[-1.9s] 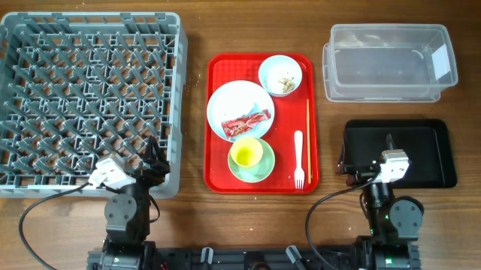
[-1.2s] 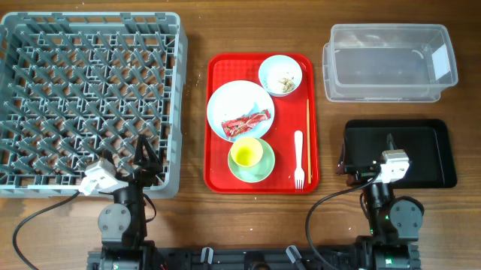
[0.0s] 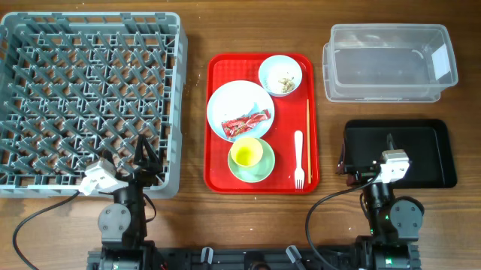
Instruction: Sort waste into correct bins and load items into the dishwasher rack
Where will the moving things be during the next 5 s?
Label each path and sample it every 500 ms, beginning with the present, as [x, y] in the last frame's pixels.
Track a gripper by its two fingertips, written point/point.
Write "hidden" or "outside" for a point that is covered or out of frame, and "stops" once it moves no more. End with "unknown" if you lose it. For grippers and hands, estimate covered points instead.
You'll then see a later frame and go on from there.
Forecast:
crumpled white napkin: [235, 107] [235, 107] [235, 107] [235, 107] [235, 107] [235, 107] [235, 107] [234, 108] [233, 108] [240, 96] [344, 41]
robot's right gripper: [345, 138]/[387, 135] [345, 138]/[387, 135] [344, 138]/[386, 135] [349, 143]/[386, 125] [345, 90]/[388, 80] [285, 81]/[313, 85] [240, 86]/[266, 88] [224, 98]/[246, 95] [234, 105]/[235, 105] [241, 76]/[242, 76] [390, 26]/[390, 26]

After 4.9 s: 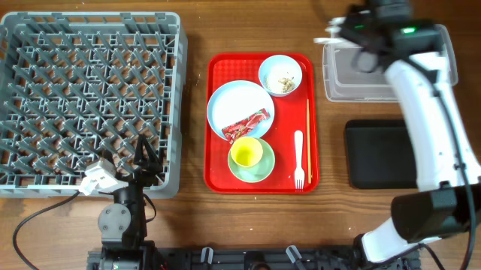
crumpled white napkin: [339, 34] [363, 69] [366, 71] stops
red snack wrapper: [246, 124] [246, 124] [246, 124] [245, 125] [241, 124] [257, 109] [304, 91] [350, 73] [387, 59] stops
robot's right gripper: [360, 25]/[360, 25] [377, 23]/[408, 39] [262, 68]/[295, 76] [252, 110]/[268, 118] [247, 118]/[253, 121] [266, 69]/[266, 69] [406, 15]/[415, 28] [321, 19]/[347, 32] [243, 64]/[274, 60] [254, 75]/[268, 75] [262, 81]/[266, 81]

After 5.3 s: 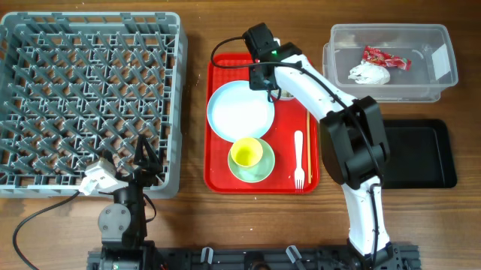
light blue bowl: [282, 79] [335, 88] [406, 116] [410, 131] [399, 139] [402, 135] [404, 136] [403, 133] [403, 126] [403, 117] [395, 101]
rice and food scraps: [284, 86] [336, 95] [408, 118] [414, 138] [404, 154] stops
robot's right gripper: [267, 80]/[267, 80] [300, 73]/[300, 74] [403, 93]/[404, 93] [391, 117]/[391, 118] [406, 118]/[406, 118] [411, 116]/[411, 116] [415, 118]/[415, 118] [413, 115]/[413, 116] [421, 108]/[421, 108] [417, 112]/[417, 112] [401, 85]/[401, 85]

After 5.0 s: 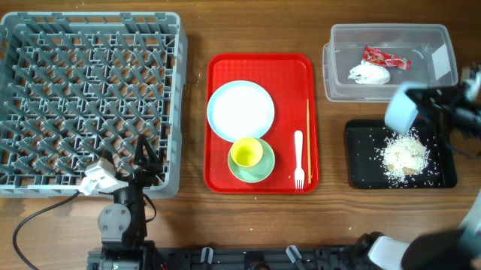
light blue bowl: [404, 108] [330, 59] [311, 65] [292, 72] [287, 73] [287, 73] [287, 73] [287, 73] [287, 73] [287, 73] hidden
robot's left gripper: [109, 151]/[141, 137] [109, 151]/[141, 137] [109, 151]/[141, 137] [109, 151]/[141, 137] [109, 150]/[141, 137] [139, 130]/[170, 139] [168, 48]/[207, 38] [246, 51]/[287, 56] [290, 57]/[315, 68] [291, 83]/[310, 95] [299, 91]/[299, 91]
robot's right gripper: [407, 92]/[407, 92] [273, 42]/[274, 42] [264, 70]/[271, 71] [273, 58]/[310, 66] [461, 57]/outside stops

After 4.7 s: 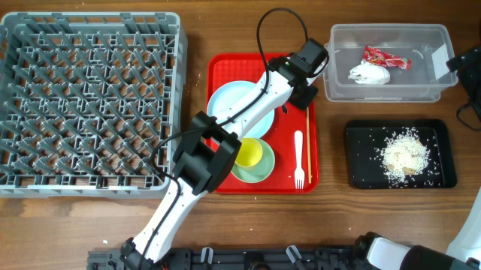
light blue bowl: hidden [277, 78] [268, 78] [256, 78] [245, 77] [278, 86] [292, 90] [289, 87] [283, 82] [264, 71] [192, 35]
robot's left gripper: [294, 91]/[308, 100] [298, 91]/[298, 91] [290, 75]/[290, 75] [252, 37]/[252, 37] [154, 31]/[154, 31] [243, 51]/[270, 57] [302, 93]/[319, 114] [291, 93]/[303, 108] [289, 93]/[295, 100] [278, 85]/[278, 85] [246, 39]/[246, 39]

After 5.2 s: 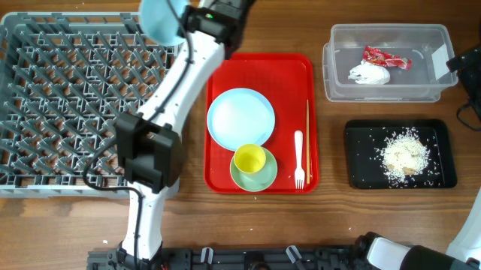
light blue bowl: [163, 20] [114, 59] [100, 51] [94, 64] [89, 79] [87, 92] [87, 96] [86, 100] stops
robot's left gripper: [184, 22]/[184, 22] [132, 46]/[132, 46] [107, 29]/[107, 29] [91, 33]/[91, 33] [85, 64]/[82, 59] [43, 109]/[46, 76] [92, 70]/[92, 70] [59, 110]/[59, 110] [167, 76]/[192, 60] [269, 111]/[291, 116] [266, 119]/[279, 122]

